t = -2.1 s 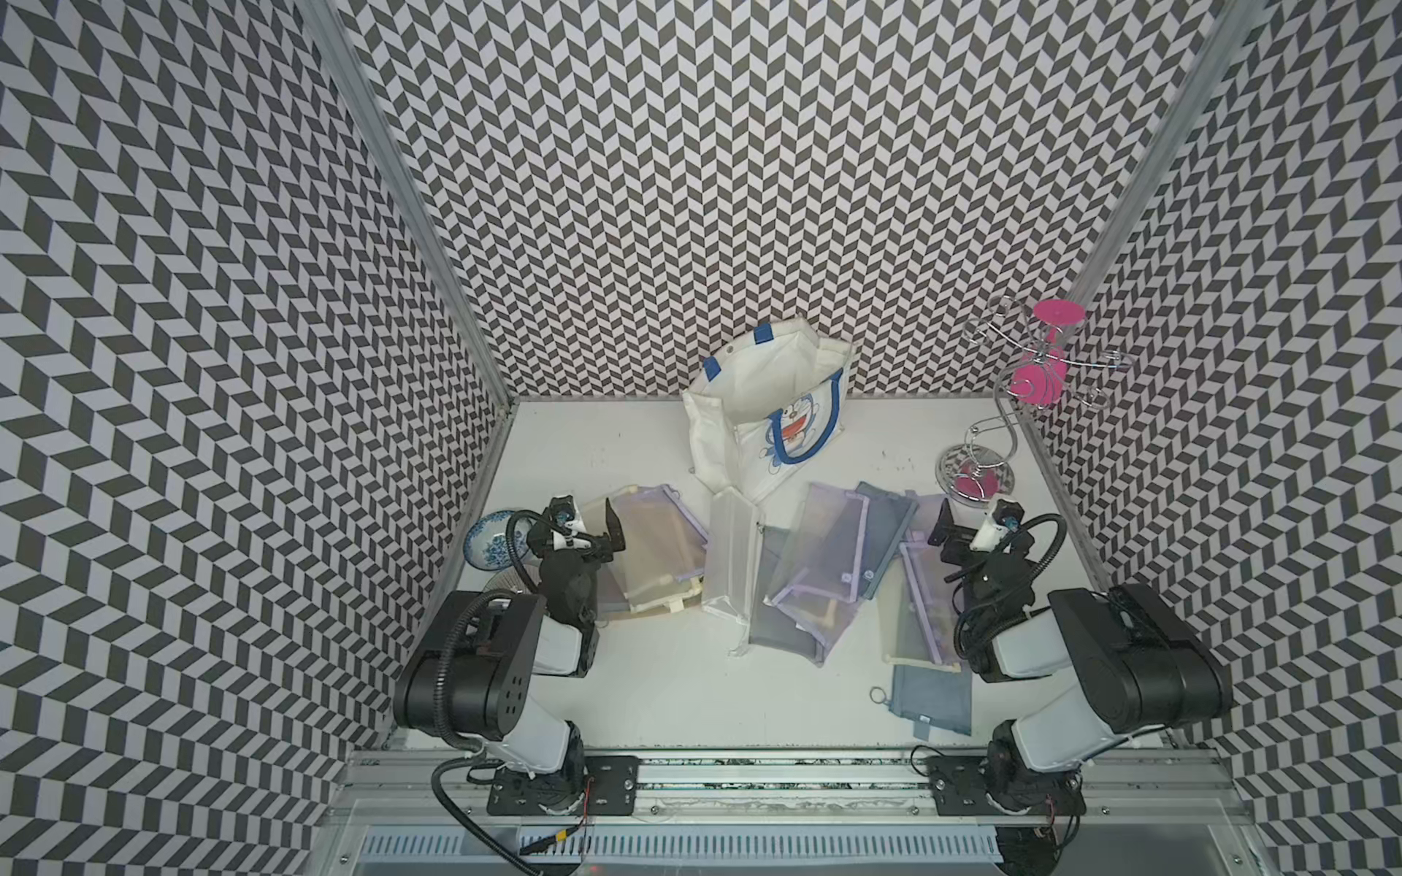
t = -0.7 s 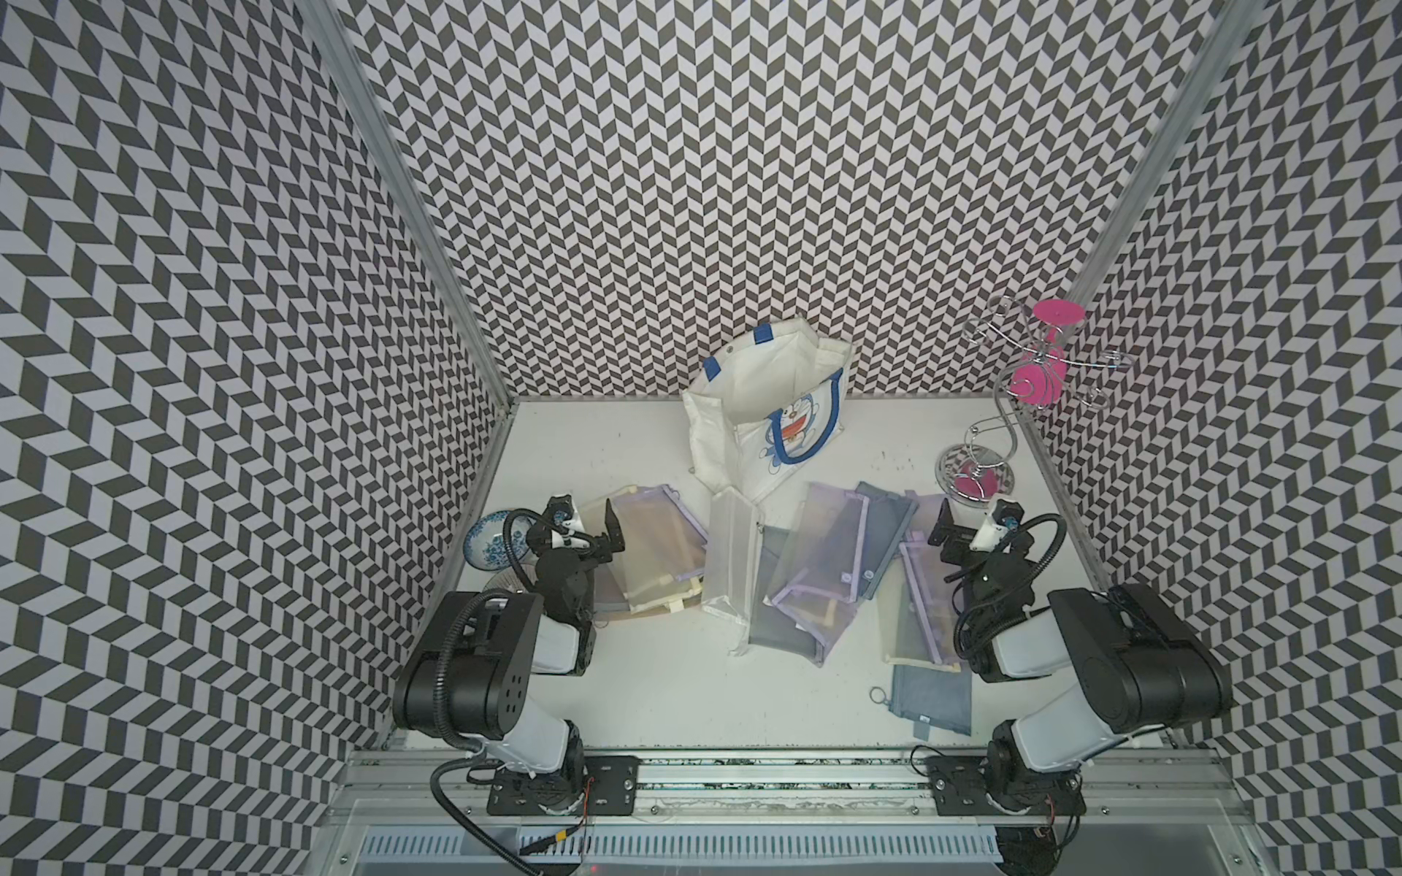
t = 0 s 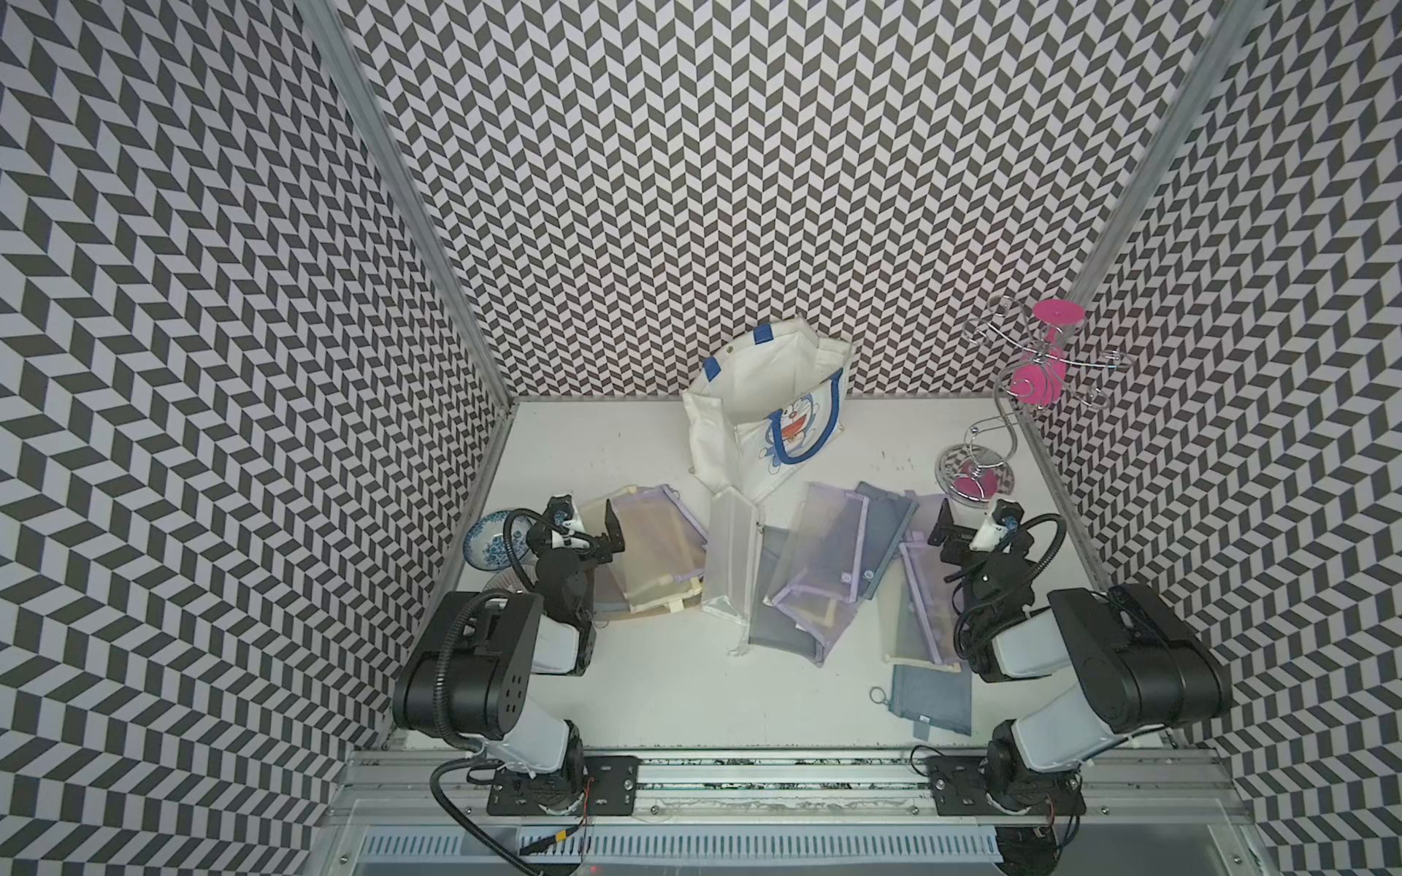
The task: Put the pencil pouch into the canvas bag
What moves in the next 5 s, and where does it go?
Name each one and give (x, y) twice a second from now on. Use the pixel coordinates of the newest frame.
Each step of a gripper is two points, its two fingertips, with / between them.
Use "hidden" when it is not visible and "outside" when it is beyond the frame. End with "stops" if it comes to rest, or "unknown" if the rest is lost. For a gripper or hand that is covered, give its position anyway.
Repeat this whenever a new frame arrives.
left gripper: (554, 499)/(609, 499) (554, 499)/(609, 499) (554, 499)/(609, 499) (546, 481)/(600, 480) (537, 463)/(592, 460) (556, 446)/(601, 439) (676, 485)/(695, 484) (791, 558)/(797, 576) (806, 523)/(813, 539) (817, 528)/(821, 537) (810, 510)/(812, 518)
right gripper: (944, 499)/(997, 502) (944, 499)/(997, 502) (944, 499)/(997, 502) (947, 487)/(1000, 490) (950, 474)/(1003, 478) (938, 474)/(983, 479) (881, 525)/(915, 526) (839, 578)/(876, 569) (850, 563)/(885, 558) (854, 561)/(889, 554) (858, 553)/(891, 545)

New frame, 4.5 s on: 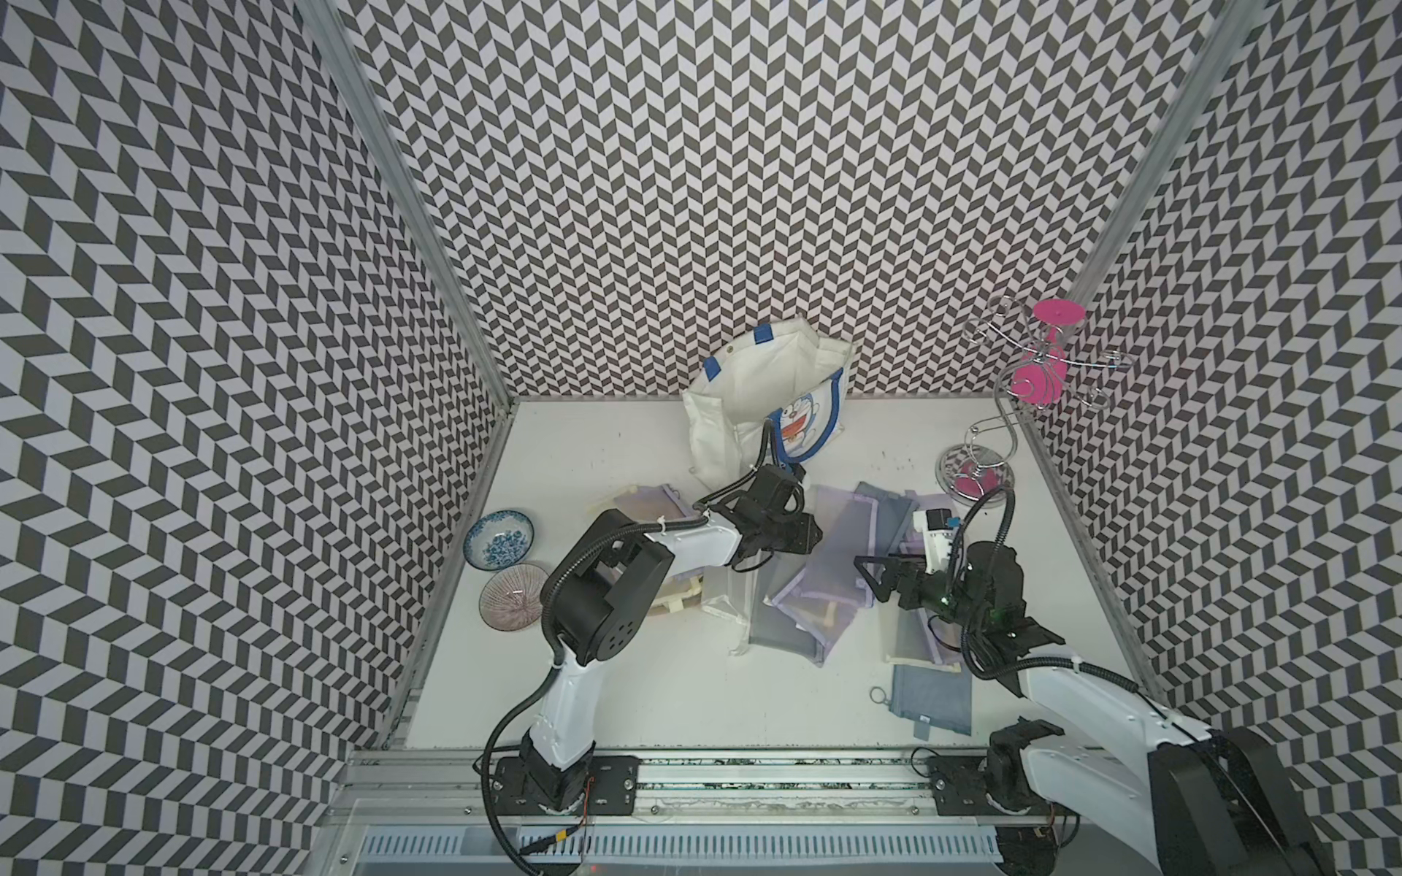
lavender mesh pencil pouch: (830, 545) (819, 527) (808, 509) (800, 425) (795, 334) (798, 331) (775, 353) (769, 370) hidden hidden hidden
left gripper: (817, 528)/(821, 537) (810, 510)/(812, 518) (802, 493)/(803, 500) (795, 414)/(795, 420) (785, 347)/(785, 353) (781, 348)/(782, 354) (762, 364)/(765, 370) (760, 372)/(762, 381) (775, 374)/(786, 390) (759, 460)/(772, 479) (743, 545)/(757, 568)
right gripper: (854, 561)/(889, 554) (858, 553)/(891, 545) (862, 546)/(893, 536) (854, 550)/(883, 539) (857, 544)/(885, 528) (859, 545)/(888, 526) (859, 545)/(889, 526) (859, 545)/(889, 526) (859, 543)/(892, 523) (852, 549)/(887, 531) (845, 555)/(882, 539)

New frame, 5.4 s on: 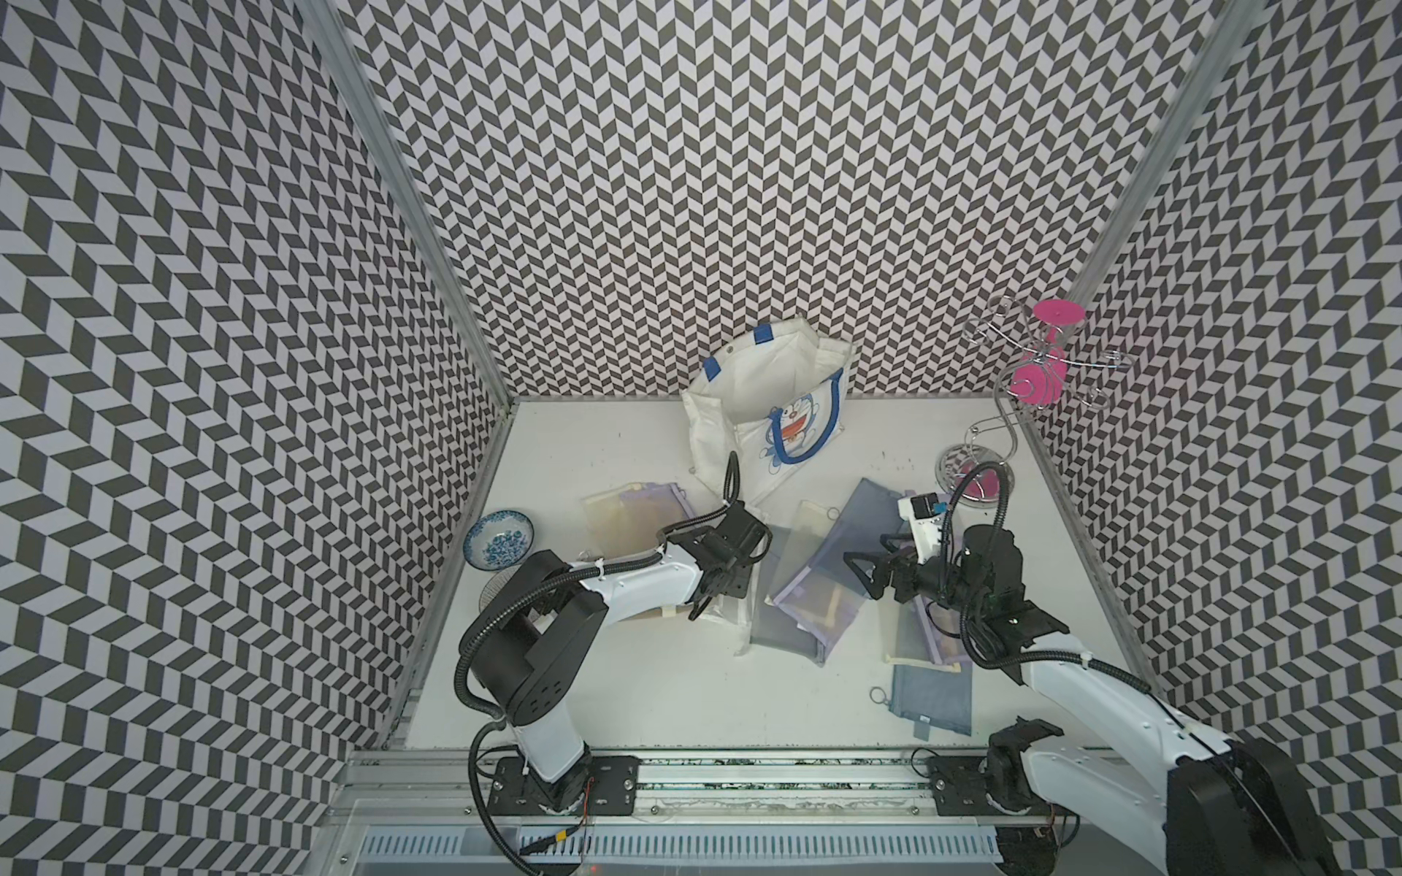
white mesh pencil pouch: (729, 563) (729, 565) (745, 537) (778, 528) (789, 525) (796, 523) (796, 521) (799, 530) (801, 511) (783, 392) (765, 353)
left gripper: (732, 578)/(749, 589) (736, 585)/(745, 589) (745, 550)/(747, 558) (773, 532)/(773, 539) (781, 531)/(781, 536) (786, 530)/(786, 534) (787, 530)/(787, 534) (790, 539)/(790, 545) (763, 525)/(794, 549) (686, 516)/(734, 532) (665, 519)/(715, 533)
right gripper: (843, 556)/(881, 539) (846, 554)/(885, 537) (841, 565)/(872, 543) (848, 576)/(861, 547) (847, 582)/(857, 547) (844, 589)/(851, 549) (834, 592)/(836, 553) (807, 549)/(809, 537) (802, 518)/(804, 513) (783, 402)/(786, 398) (765, 355)/(769, 350)

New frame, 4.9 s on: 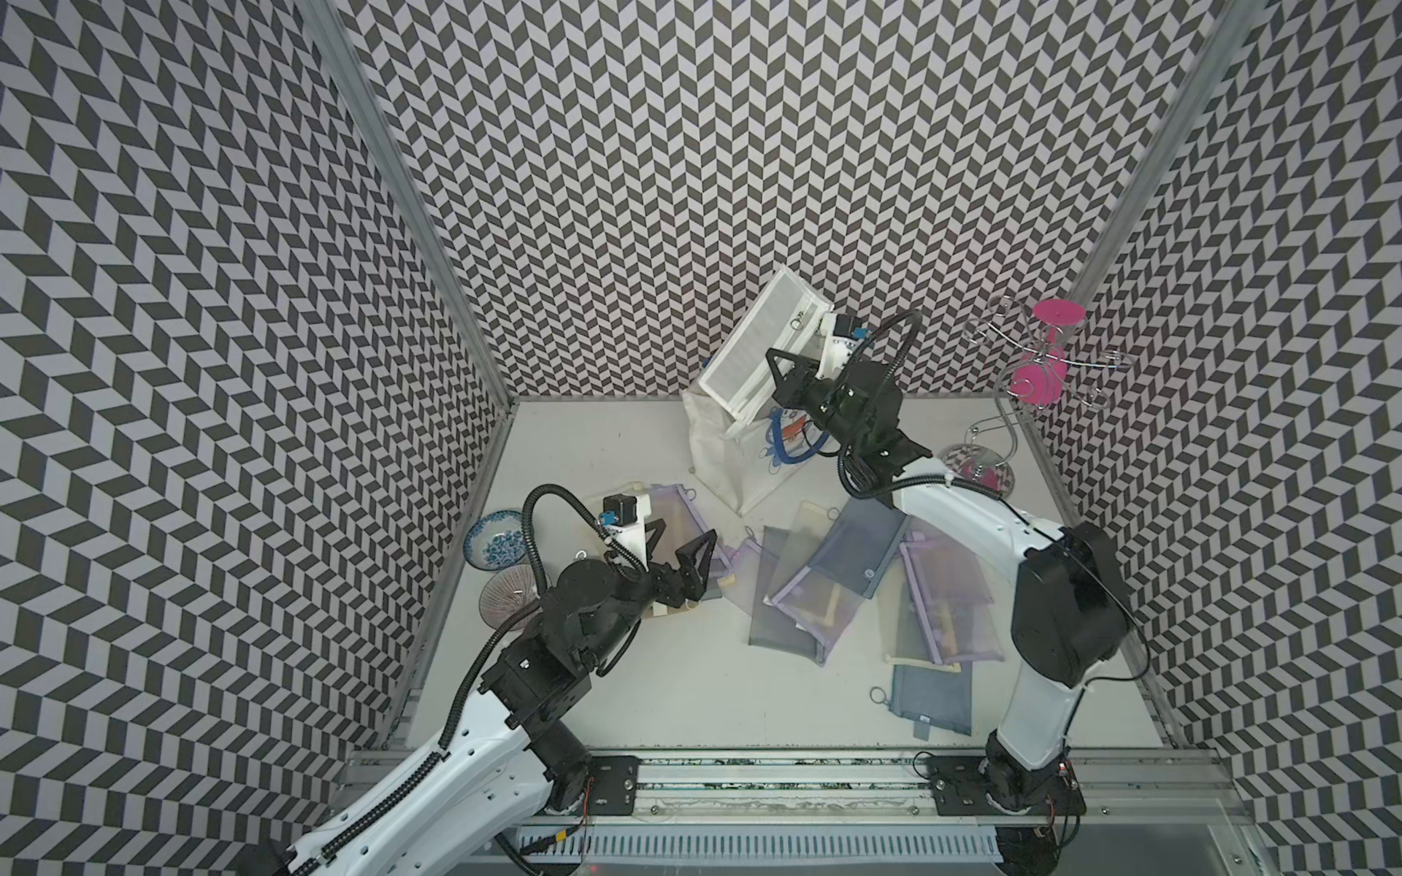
wide lavender mesh pouch: (668, 541) (668, 541) (668, 541) (668, 541) (668, 541) (668, 541) (668, 541) (668, 536) (694, 526) (732, 529) (752, 526)
left gripper: (666, 519)/(716, 532) (663, 521)/(712, 534) (658, 520)/(706, 530) (666, 524)/(700, 526) (669, 526)/(689, 529) (661, 525)/(676, 536) (660, 534)/(673, 543) (661, 529)/(669, 534) (691, 522)/(694, 528) (725, 539)/(727, 546) (744, 541)/(744, 547)
right gripper: (765, 355)/(769, 350) (766, 355)/(770, 349) (763, 356)/(776, 352) (766, 385)/(796, 381) (769, 456)/(808, 440) (765, 515)/(804, 486) (765, 516)/(802, 488) (763, 518)/(800, 490) (785, 508)/(814, 483) (816, 505)/(831, 482) (838, 514)/(838, 484)

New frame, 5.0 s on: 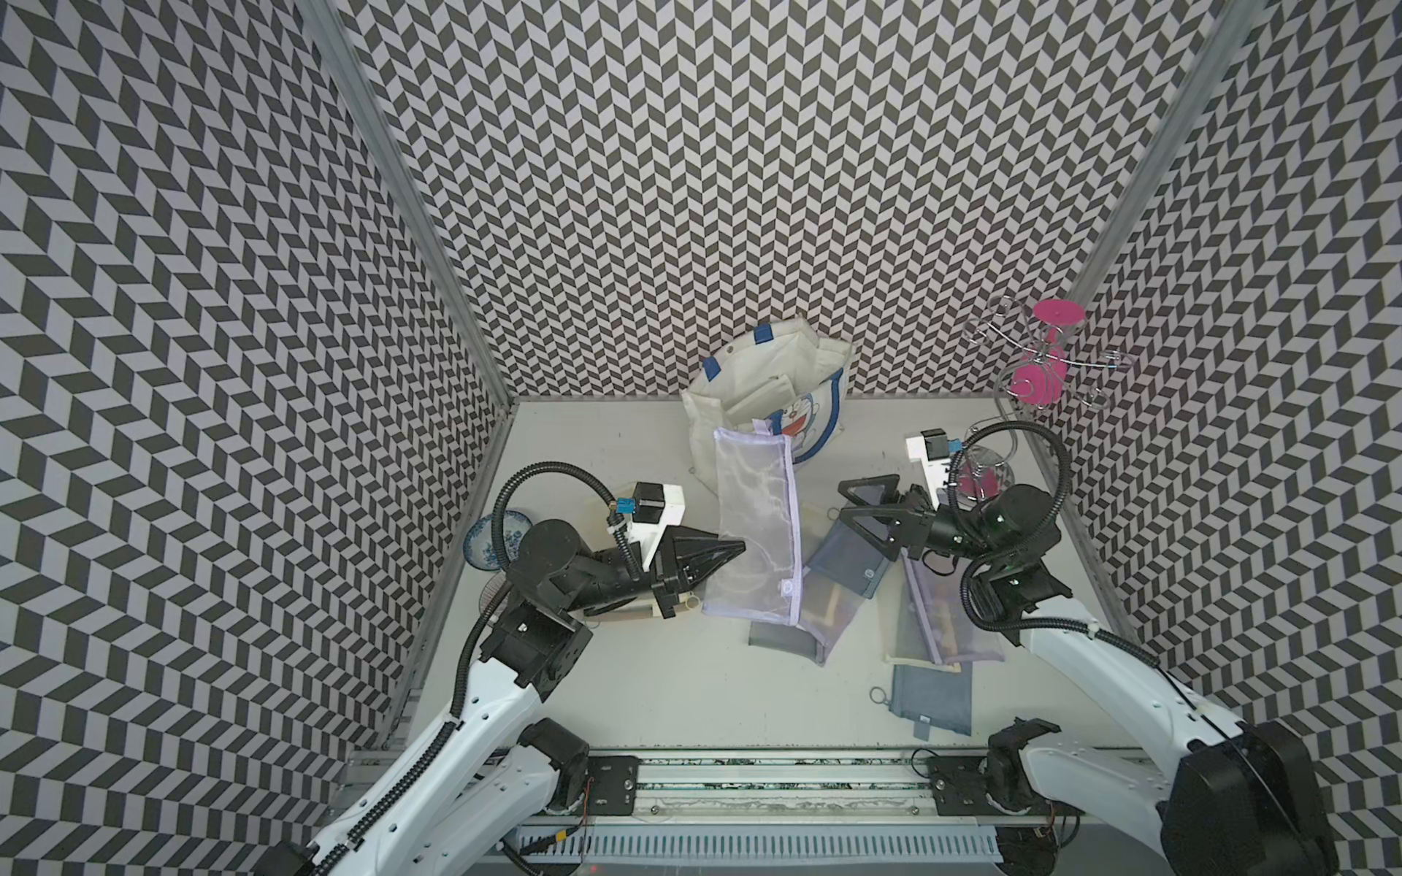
wide lavender mesh pouch: (754, 526) (782, 541) (795, 550) (795, 537) (807, 504) (817, 462) (814, 380) (802, 287) (773, 333) (773, 350) (771, 353)
left gripper: (745, 541)/(745, 547) (765, 558)/(765, 565) (784, 563)/(784, 569) (772, 546)/(777, 555) (723, 517)/(755, 536) (676, 505)/(725, 524) (643, 506)/(696, 516) (629, 504)/(683, 510) (624, 504)/(681, 510) stops
right gripper: (839, 515)/(839, 484) (848, 526)/(839, 493) (826, 534)/(830, 526) (819, 520)/(824, 515) (831, 501)/(835, 496) (842, 466)/(846, 462) (841, 386)/(845, 381) (824, 293)/(828, 289) (791, 333)/(795, 328) (789, 344)/(793, 339) (791, 348)/(795, 344)

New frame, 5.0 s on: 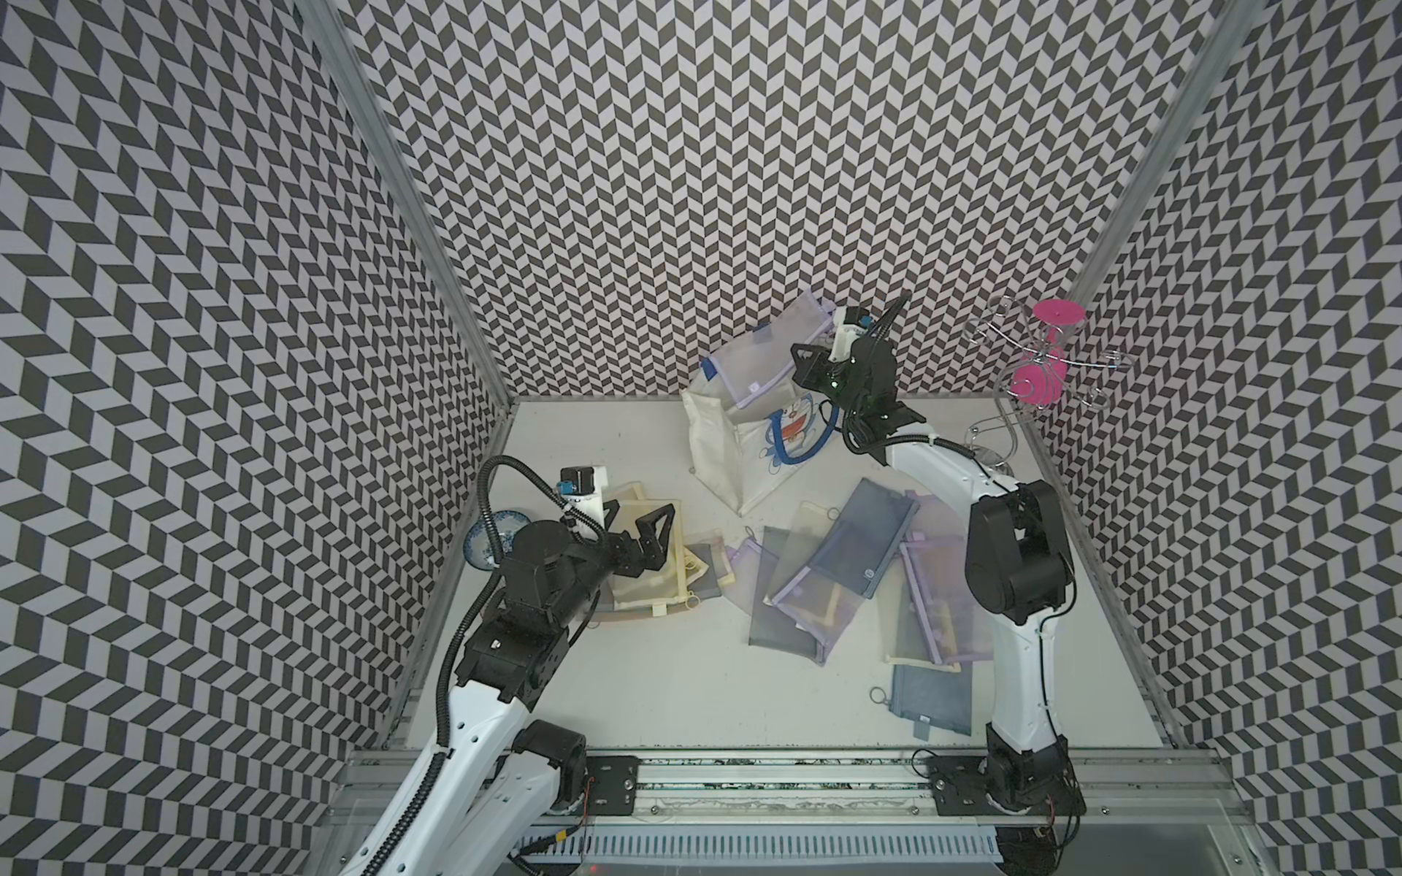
wide lavender mesh pouch: (771, 353) (767, 361) (768, 358) (764, 357) (763, 366) (765, 378) (767, 374) (768, 374) (769, 375) (767, 379) (760, 388)
right gripper: (791, 348)/(795, 344) (784, 352)/(789, 348) (784, 350)/(789, 345) (783, 347)/(788, 343) (777, 354)/(787, 349) (770, 352)/(797, 347) (778, 348)/(806, 343) (801, 350)/(825, 341) (815, 345)/(837, 335) (799, 340)/(818, 334) (760, 370)/(780, 364)

